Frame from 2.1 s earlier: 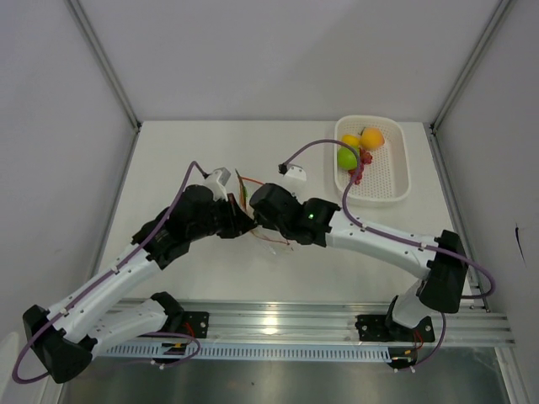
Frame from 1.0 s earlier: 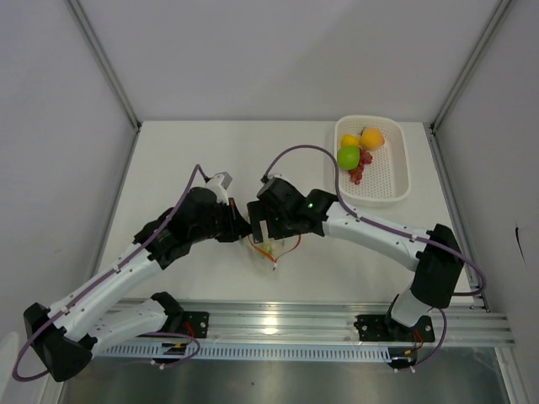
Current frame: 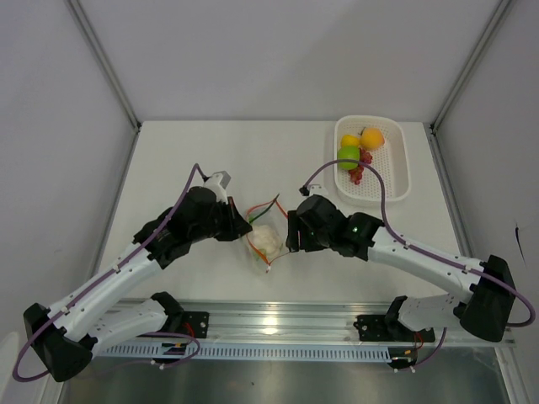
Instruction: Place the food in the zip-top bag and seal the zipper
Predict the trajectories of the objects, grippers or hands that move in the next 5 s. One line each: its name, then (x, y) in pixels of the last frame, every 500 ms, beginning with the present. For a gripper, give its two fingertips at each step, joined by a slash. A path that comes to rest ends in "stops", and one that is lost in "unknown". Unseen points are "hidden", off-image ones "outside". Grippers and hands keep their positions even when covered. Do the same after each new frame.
clear zip-top bag with orange zipper: (269, 235) (267, 222) (275, 222) (282, 221) (285, 219) (265, 221) (257, 228) stops
white cauliflower with green leaves: (266, 242) (267, 233) (283, 235) (298, 237) (301, 236) (264, 233) (261, 237) (259, 235) (257, 236) stops
green onion: (259, 217) (254, 206) (264, 211) (274, 216) (276, 219) (253, 223) (249, 233) (246, 234) (244, 234) stops
robot's left gripper: (251, 227)/(251, 227) (253, 225)/(253, 225) (259, 217)/(259, 217) (256, 202)/(256, 202) (255, 226)/(255, 226) (256, 226)/(256, 226) (254, 224)/(254, 224) (250, 224)/(250, 224) stops
robot's right gripper: (288, 243)/(307, 240) (287, 220)/(287, 220) (294, 198)/(294, 198) (292, 191)/(292, 191) (300, 199)/(300, 199) (290, 202)/(302, 200) (250, 200)/(261, 196) (243, 211)/(251, 209) (244, 210)/(251, 208) (247, 213)/(248, 213) (245, 212)/(264, 208)

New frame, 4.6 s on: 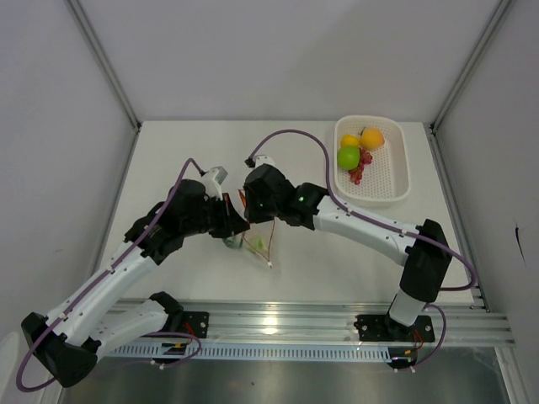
clear zip-top bag with orange zipper: (252, 231) (254, 228) (257, 224) (258, 224) (258, 224) (258, 224) (257, 224) (256, 225) (254, 231) (258, 245) (261, 246)
white cauliflower with green leaves: (255, 240) (256, 238) (257, 235) (256, 235) (255, 236) (255, 237) (255, 237) (255, 238) (257, 241) (262, 252) (265, 250)
green onion: (238, 239) (241, 234) (244, 229) (244, 229) (243, 230) (243, 230) (243, 230) (242, 231) (242, 237) (245, 253) (246, 250)
robot's right gripper: (246, 214)/(250, 214) (246, 205)/(266, 201) (249, 216)/(256, 214) (248, 215)/(254, 214) (248, 209)/(254, 208) (250, 205)/(256, 204) (248, 202)/(254, 202) (245, 205)/(250, 204) (245, 217)/(246, 217) (260, 235)/(261, 235) (260, 235)/(260, 235)

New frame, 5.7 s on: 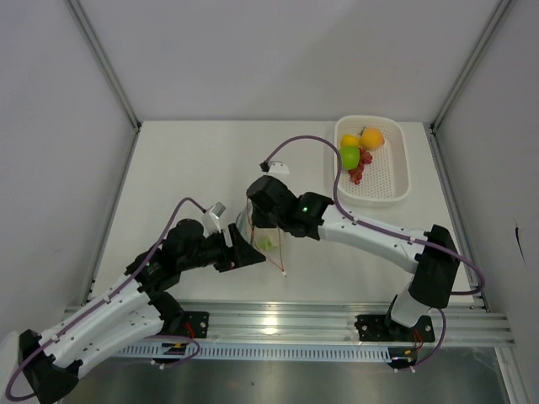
clear zip-top bag with orange zipper: (260, 234) (262, 236) (261, 236) (258, 234) (255, 248) (262, 249) (266, 248) (271, 243) (263, 247) stops
white cauliflower with green leaves: (264, 238) (264, 238) (263, 239) (266, 244) (266, 256) (268, 269) (268, 273) stops
green onion: (247, 227) (250, 229) (250, 230) (250, 235) (242, 260) (250, 252) (254, 251) (262, 249) (252, 257) stops
robot's left gripper: (250, 262)/(265, 257) (256, 253)/(267, 249) (257, 248)/(257, 248) (252, 239)/(252, 239) (249, 241)/(249, 241) (249, 237)/(249, 237) (260, 222)/(260, 222) (258, 223)/(258, 223) (249, 231)/(249, 231) (247, 232)/(247, 232) (256, 233)/(256, 233)
robot's right gripper: (254, 216)/(254, 216) (252, 216)/(252, 216) (255, 216)/(255, 216) (257, 223)/(257, 223) (252, 244)/(252, 244) (241, 242)/(261, 237) (253, 216)/(278, 211) (283, 200)/(315, 198) (321, 194)/(352, 196) (343, 200)/(374, 205) (349, 196)/(379, 204)

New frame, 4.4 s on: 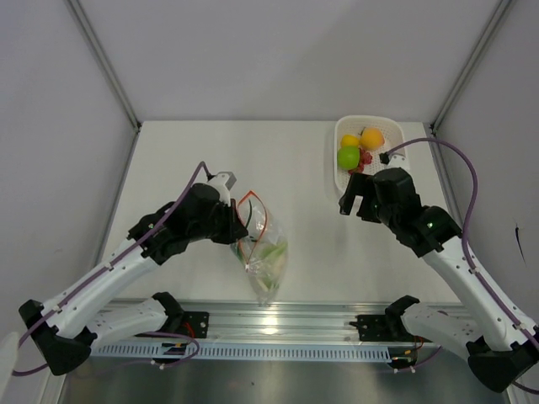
clear zip-top bag with orange zipper: (262, 246) (264, 246) (268, 245) (269, 245) (271, 247) (271, 247) (271, 247) (271, 247) (271, 247) (269, 236) (260, 229)
white cauliflower with green leaves: (269, 272) (270, 272) (273, 271) (274, 271) (275, 272) (275, 272) (275, 272) (275, 272) (275, 272) (266, 267) (253, 263)
green onion: (250, 255) (252, 256) (255, 257) (258, 257) (259, 257) (259, 257) (259, 257) (259, 257) (259, 257) (259, 240) (255, 235)
red grape bunch: (360, 167) (360, 167) (360, 167) (357, 166) (352, 165) (352, 165) (355, 165) (360, 163) (341, 162) (307, 178) (282, 192)
green apple: (348, 157) (348, 157) (348, 157) (348, 152) (342, 146) (340, 146) (340, 148) (341, 155) hidden hidden hidden
white perforated basket: (372, 160) (372, 160) (372, 160) (371, 160) (364, 158) stops
robot's left gripper: (246, 232)/(246, 232) (253, 233)/(253, 233) (265, 231)/(265, 231) (270, 227)/(270, 227) (274, 228)/(274, 228) (275, 228)/(275, 228) (275, 228)/(275, 228) (275, 228)/(275, 228) (276, 228)/(276, 228) (260, 221)/(260, 221) (256, 219)/(256, 219)
robot's right gripper: (341, 201)/(372, 207) (348, 198)/(378, 206) (362, 176)/(384, 187) (357, 165)/(376, 174) (350, 165)/(368, 172) (351, 165)/(359, 168) (354, 167)/(358, 168) (364, 157)/(367, 159) (355, 154)/(359, 155) (311, 168)/(315, 168) (287, 182)/(291, 181)

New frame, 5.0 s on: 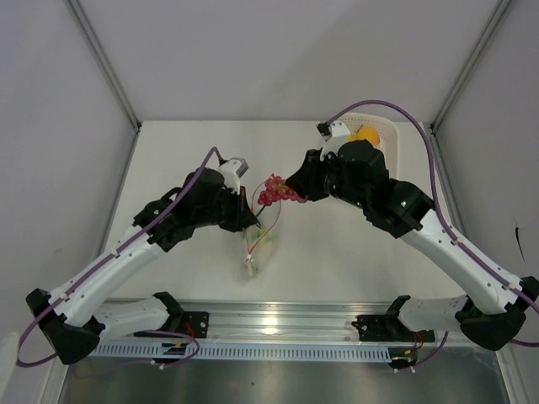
red grape bunch: (282, 191) (280, 198) (270, 208) (265, 226) (265, 227) (265, 228) (266, 229) (266, 230) (267, 230) (266, 231) (263, 234)
green apple: hidden hidden (345, 160) (343, 159) (343, 161) (344, 160) (346, 158) (342, 157) (328, 147) (303, 175) (281, 212)
robot's left gripper: (256, 219)/(256, 219) (256, 219)/(256, 219) (258, 220)/(258, 220) (259, 219)/(259, 219) (260, 219)/(260, 219) (262, 220)/(262, 220) (266, 220)/(266, 220) (267, 220)/(267, 220) (267, 221)/(267, 221) stops
robot's right gripper: (288, 180)/(291, 179) (282, 188)/(286, 187) (266, 197)/(274, 195) (264, 191)/(285, 187) (339, 137)/(368, 145) (344, 163)/(368, 171) (336, 156)/(358, 164) (336, 155)/(355, 161) (334, 139)/(356, 144) (287, 183)/(310, 176) (263, 218)/(285, 207)

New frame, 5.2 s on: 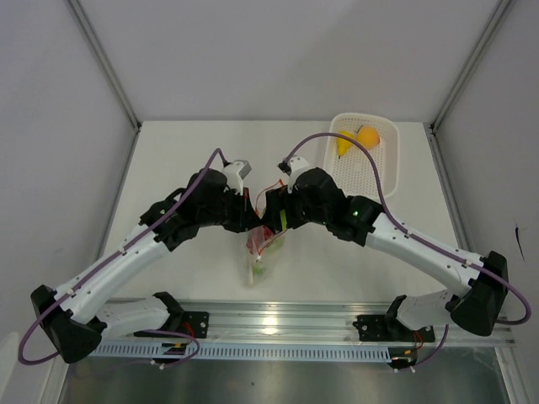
yellow pear: (344, 141) (344, 141) (344, 141) (344, 141) (344, 141) (344, 141) (344, 141) (345, 138) (329, 141) (312, 187) (283, 226)
orange fruit: (367, 137) (367, 137) (367, 137) hidden (368, 137) (369, 136) (370, 135) hidden (347, 160) (334, 152) (337, 153)
robot's right gripper: (263, 220)/(286, 210) (261, 216)/(287, 205) (289, 168)/(318, 165) (345, 128)/(368, 137) (342, 142)/(359, 147) (340, 148)/(354, 152) (342, 147)/(346, 148) (348, 140)/(353, 141) (329, 151)/(335, 152) (309, 202)/(314, 202) (284, 237)/(289, 237)

